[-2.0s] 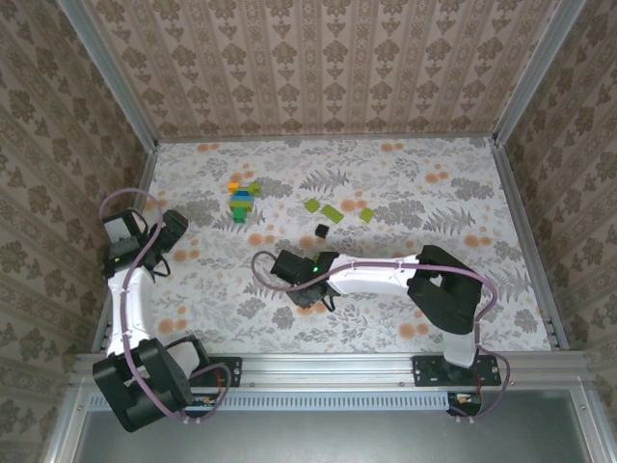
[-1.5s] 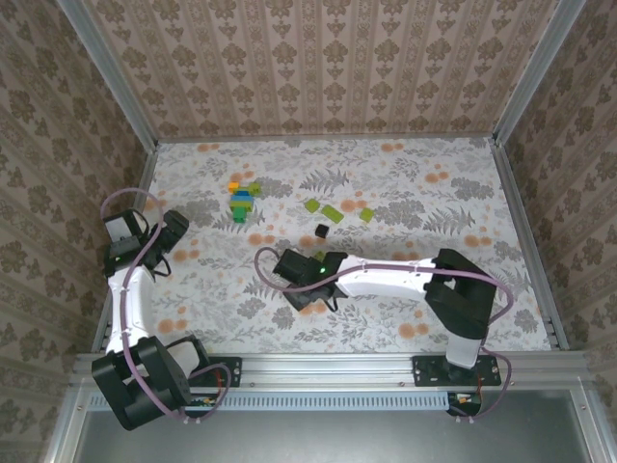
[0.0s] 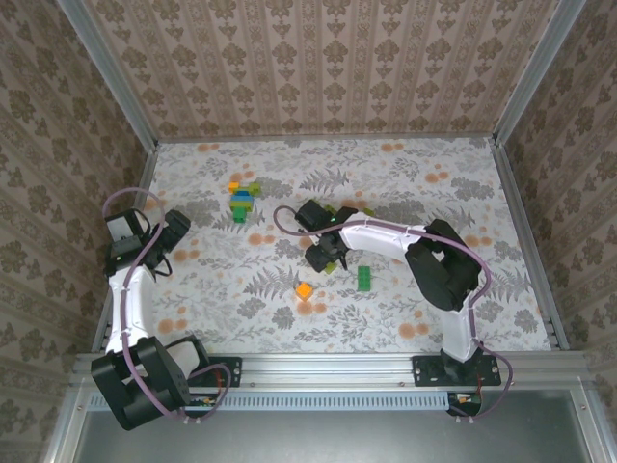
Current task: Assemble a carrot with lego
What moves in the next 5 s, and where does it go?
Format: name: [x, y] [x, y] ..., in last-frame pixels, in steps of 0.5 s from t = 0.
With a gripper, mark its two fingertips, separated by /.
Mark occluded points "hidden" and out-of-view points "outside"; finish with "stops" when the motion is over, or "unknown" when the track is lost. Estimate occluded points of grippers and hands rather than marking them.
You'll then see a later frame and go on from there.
robot's right gripper: [319, 262]/[335, 249] [318, 264]/[333, 252] [320, 262]/[336, 250] [319, 260]/[333, 251] [318, 267]/[331, 259] [316, 269]/[328, 260] [317, 270]/[330, 262] stops

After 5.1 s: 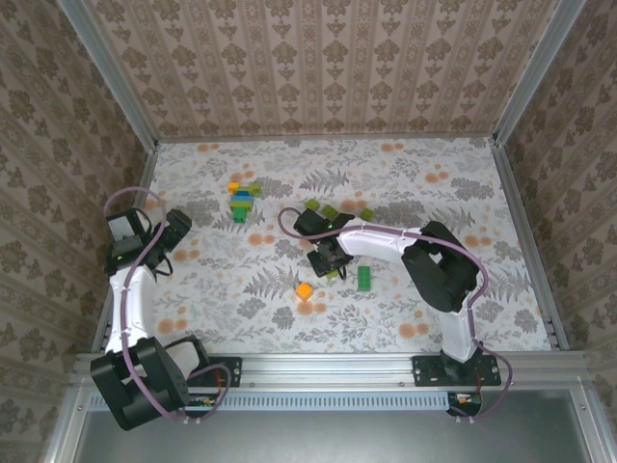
long lime lego brick: [328, 268] hidden [310, 287] [308, 287] [306, 287] [305, 287] [304, 290] [303, 291] [303, 291] [309, 289] [318, 287]
robot's right gripper: [322, 269]/[334, 263] [325, 266]/[333, 261] [307, 288]/[314, 282] [303, 288]/[310, 282] [301, 290]/[308, 283] [301, 290]/[307, 284] [300, 292]/[306, 286] [299, 293]/[306, 287] [299, 293]/[307, 288] [304, 289]/[311, 283] [319, 285]/[325, 277]

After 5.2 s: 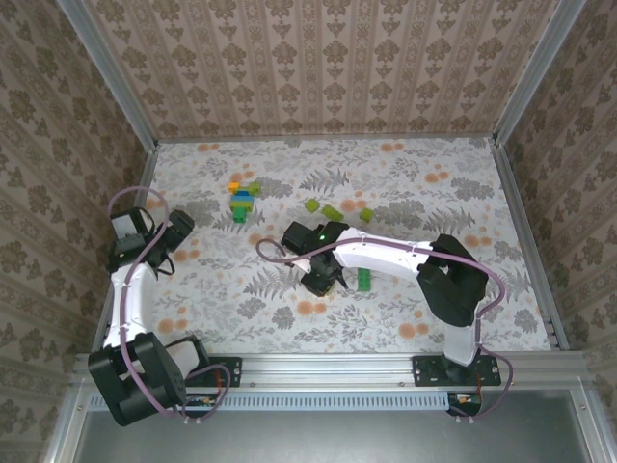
long dark green lego brick: [363, 279] [363, 279] [363, 279] [363, 279] [363, 279] [355, 277] [345, 274] [333, 277] [323, 281] stops
robot's right gripper: [318, 288]/[324, 279] [310, 293]/[324, 274] [356, 252]/[381, 244] [360, 269]/[384, 267] [356, 275]/[375, 273] [357, 279]/[370, 278] [348, 278]/[358, 274] [321, 277]/[328, 270] [317, 282]/[323, 275] stops

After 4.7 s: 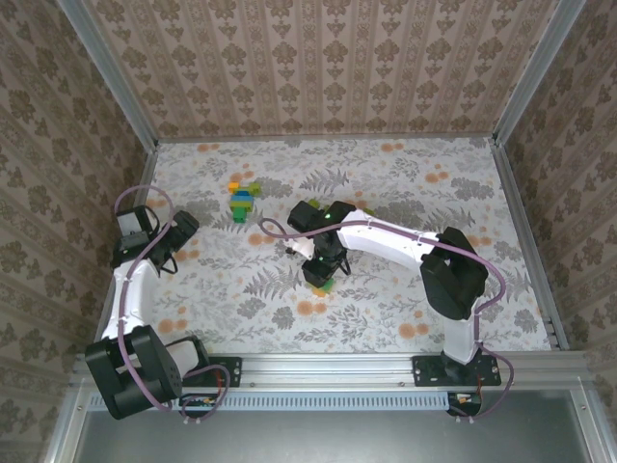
robot's right gripper: [316, 282]/[322, 275] [318, 283]/[323, 275] [318, 284]/[323, 276] [317, 286]/[321, 278] [319, 289]/[323, 281] [316, 286]/[322, 278] [312, 280]/[319, 273] [310, 281]/[318, 273] [307, 284]/[321, 271] [309, 260]/[327, 246] [312, 238]/[327, 226]

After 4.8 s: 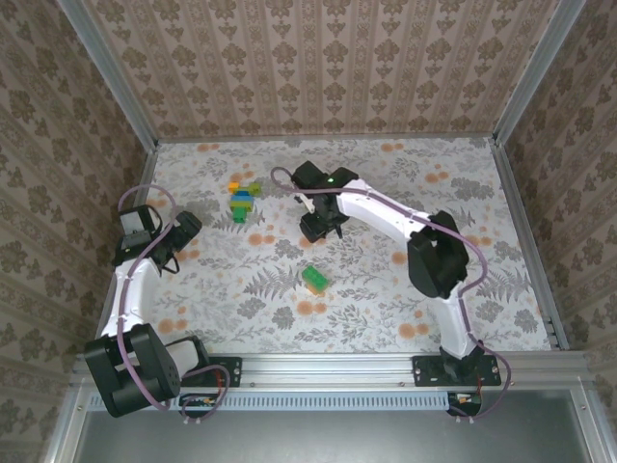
robot's right gripper: [313, 235]/[331, 223] [314, 240]/[328, 227] [317, 239]/[331, 227] [319, 234]/[327, 227] [321, 237]/[328, 231] [319, 258]/[326, 252] [315, 273]/[322, 266] [312, 276]/[320, 270] stops

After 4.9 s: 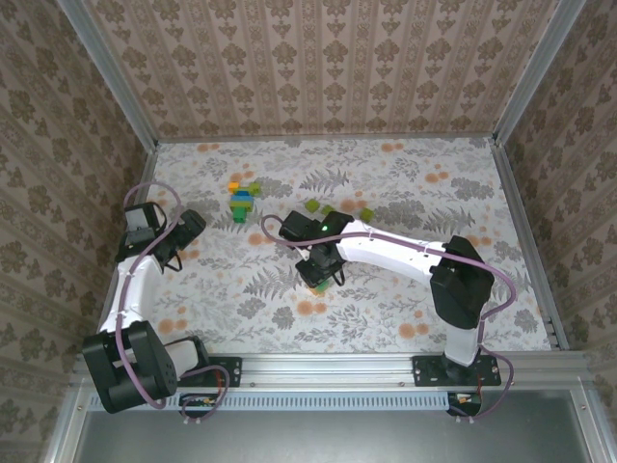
robot's right gripper: [313, 280]/[321, 274] [313, 281]/[321, 275] [313, 281]/[321, 275] [309, 274]/[317, 267] [304, 277]/[311, 270] [304, 281]/[312, 271] [300, 283]/[316, 264] [296, 221]/[315, 204] [307, 204]/[325, 193] [319, 220]/[336, 208] [329, 217]/[337, 213]

